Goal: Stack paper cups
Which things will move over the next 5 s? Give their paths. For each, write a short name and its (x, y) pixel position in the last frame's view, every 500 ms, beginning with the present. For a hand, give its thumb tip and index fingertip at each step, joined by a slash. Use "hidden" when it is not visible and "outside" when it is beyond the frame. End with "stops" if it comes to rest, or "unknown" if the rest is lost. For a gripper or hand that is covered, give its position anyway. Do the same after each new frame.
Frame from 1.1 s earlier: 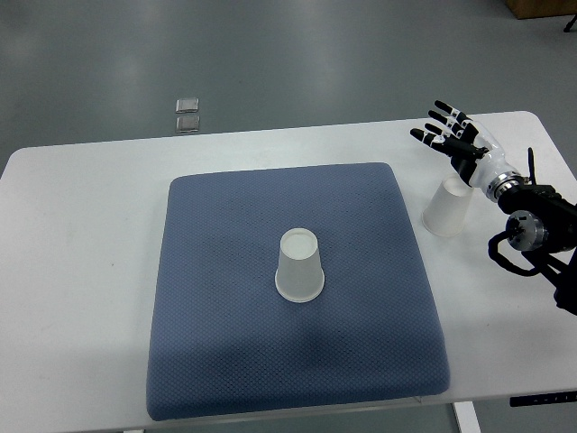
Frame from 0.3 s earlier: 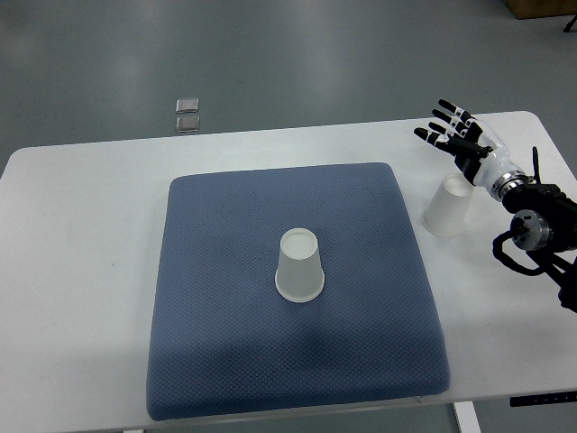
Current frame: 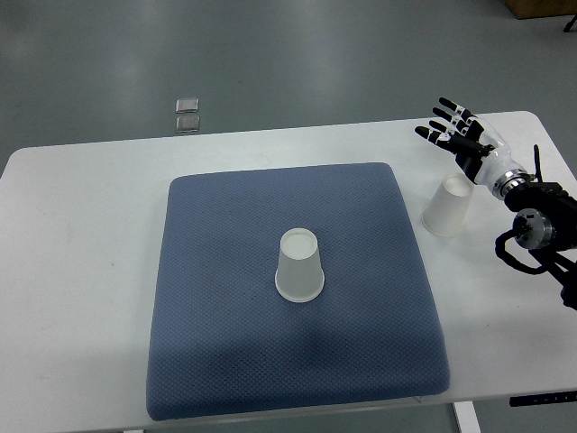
white paper cup: (448, 206) (448, 206) (448, 206) (448, 206) (448, 206) (448, 206) (448, 206) (448, 206) (447, 205) (448, 195) (433, 156)
white and black robot hand: (417, 129)/(429, 136) (418, 128)/(431, 135) (426, 137)/(442, 131) (433, 165)/(443, 133) (442, 197)/(433, 144) (464, 207)/(437, 151) (463, 213)/(433, 160) (460, 213)/(429, 166) (456, 208)/(430, 173) (455, 196)/(435, 171) (442, 158)/(421, 132)

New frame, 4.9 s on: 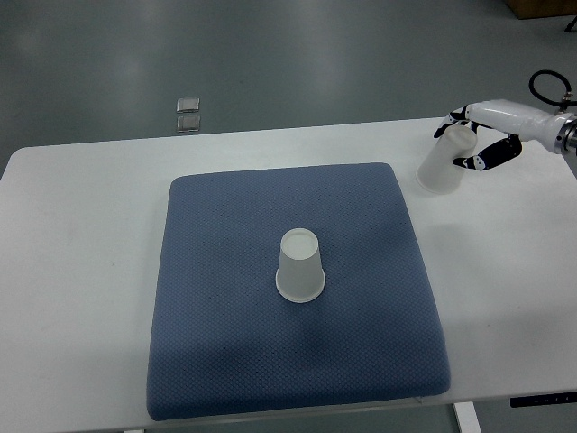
white paper cup: (446, 160) (382, 143) (333, 158) (300, 193) (295, 220) (296, 223) (299, 227) (299, 237) (299, 261) stops
white and black robot hand: (453, 161)/(435, 136) (398, 143)/(368, 117) (353, 156)/(316, 131) (321, 190)/(280, 168) (314, 218)/(274, 200) (313, 222)/(275, 206) (316, 227)/(274, 210) (327, 231)/(266, 199) (346, 210)/(289, 162) (368, 136)/(381, 96) (390, 115)/(414, 101)

